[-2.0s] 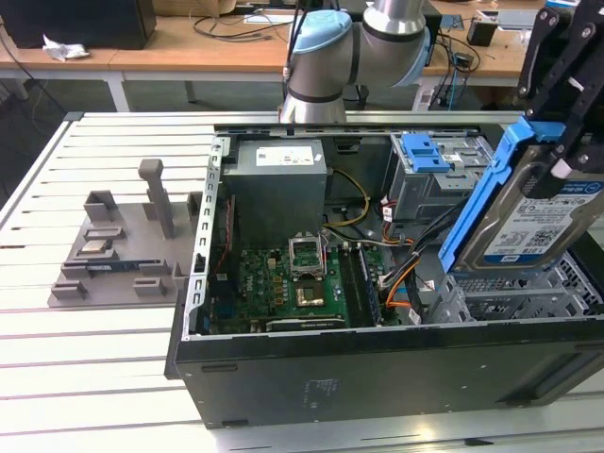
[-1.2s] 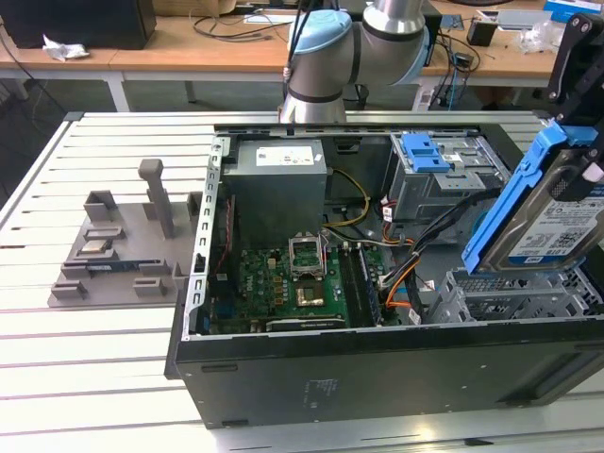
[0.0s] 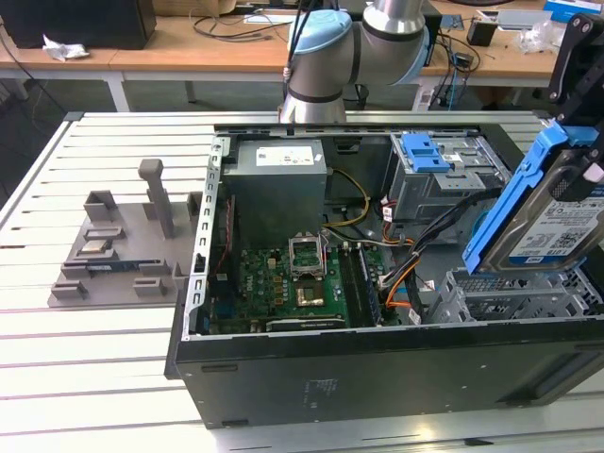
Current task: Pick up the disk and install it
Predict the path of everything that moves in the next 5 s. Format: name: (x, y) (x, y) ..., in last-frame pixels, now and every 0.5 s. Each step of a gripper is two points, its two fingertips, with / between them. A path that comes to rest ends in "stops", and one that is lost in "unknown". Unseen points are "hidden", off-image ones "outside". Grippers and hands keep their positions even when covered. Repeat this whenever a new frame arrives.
hard disk in blue caddy: (562, 202) (560, 204) (553, 214) (544, 227) (540, 233) (536, 239) (532, 244) (530, 247) (527, 251) (524, 255) (508, 276)
black robot gripper: (562, 184)/(569, 198) (560, 186)/(567, 200) (552, 197)/(558, 210) (542, 211)/(548, 225) (538, 217)/(544, 231) (534, 223)/(540, 236) (529, 228)/(536, 242) (527, 231)/(534, 244) (525, 235)/(531, 248) (522, 240)/(528, 253) (515, 240)/(527, 254)

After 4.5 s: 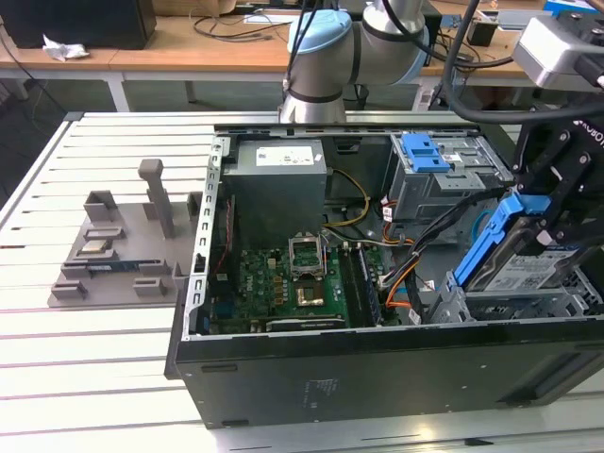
hard disk in blue caddy: (524, 255) (508, 276) (492, 298) (489, 302) stops
black robot gripper: (522, 240)/(528, 253) (515, 240)/(527, 254) (509, 240)/(526, 255) (512, 239)/(528, 252) (517, 237)/(530, 248) (523, 236)/(532, 245) (528, 235)/(535, 241) (533, 234)/(538, 239) (539, 235)/(544, 240) stops

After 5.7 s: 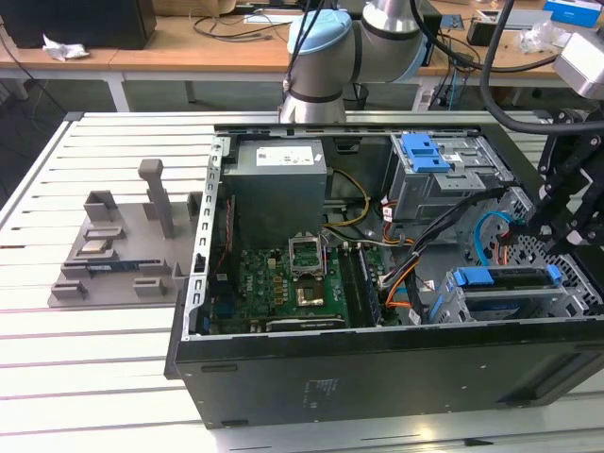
red and orange power cable: (510, 241) (510, 241) (509, 241) (509, 241) (508, 241) (508, 241) (508, 243) (509, 246) (510, 249) (511, 253) (512, 256)
black robot gripper: (533, 229)/(557, 252) (534, 223)/(554, 248) (534, 220)/(550, 245) (532, 223)/(545, 242) (530, 226)/(540, 240) (528, 229)/(535, 238) (527, 234)/(532, 240) (527, 241)/(532, 247) (527, 248)/(532, 254) (527, 255)/(532, 262) (527, 262)/(531, 269)

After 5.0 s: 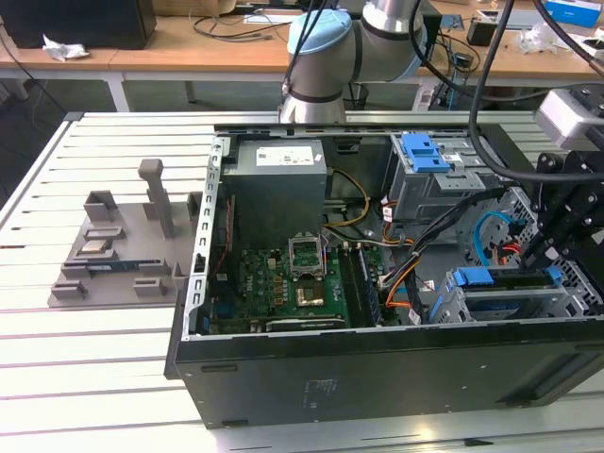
black robot gripper: (527, 262)/(531, 269) (525, 264)/(530, 270) (524, 265)/(528, 272) (523, 265)/(528, 272) (524, 261)/(531, 271) (525, 258)/(533, 270) (526, 255)/(536, 269) (534, 246)/(541, 257) (543, 236)/(548, 243) stops

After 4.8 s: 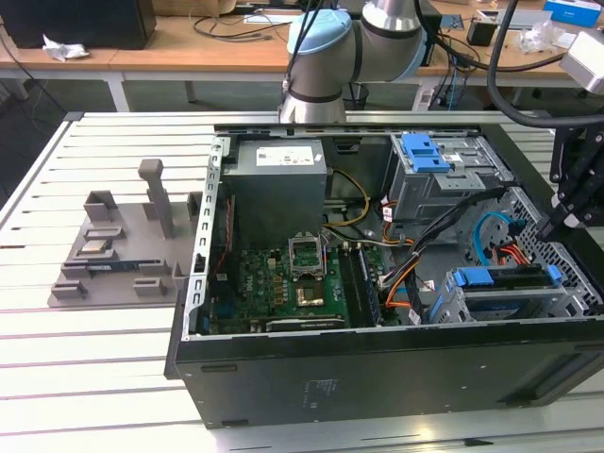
blue SATA cable: (492, 232) (492, 232) (492, 232) (492, 232) (492, 232) (492, 233) (493, 233) (494, 237) (495, 240) (495, 244) (493, 246)
black robot gripper: (543, 235)/(548, 241) (538, 228)/(548, 241) (533, 221)/(547, 241) (528, 214)/(546, 241) (514, 214)/(531, 240) (512, 221)/(525, 240) (513, 229)/(518, 236) (515, 236)/(520, 243) (517, 243)/(522, 249) (515, 252)/(520, 257) (512, 260)/(516, 266)

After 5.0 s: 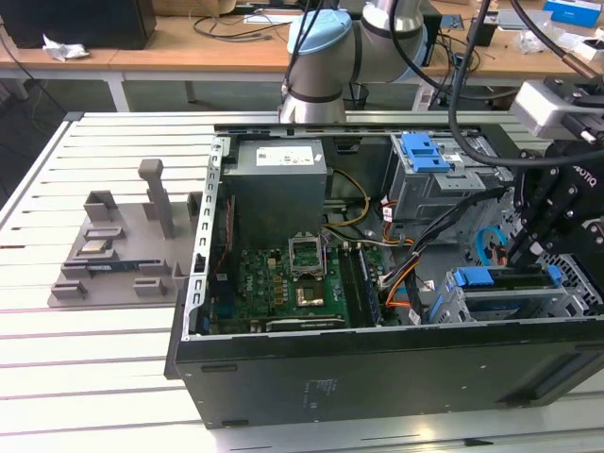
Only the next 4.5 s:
black robot gripper: (512, 260)/(516, 266) (511, 263)/(516, 268) (511, 265)/(515, 270) (511, 266)/(515, 272) (510, 268)/(515, 274) (509, 267)/(516, 275) (509, 262)/(519, 272) (517, 250)/(525, 257) (525, 240)/(531, 246) (530, 233)/(536, 239)

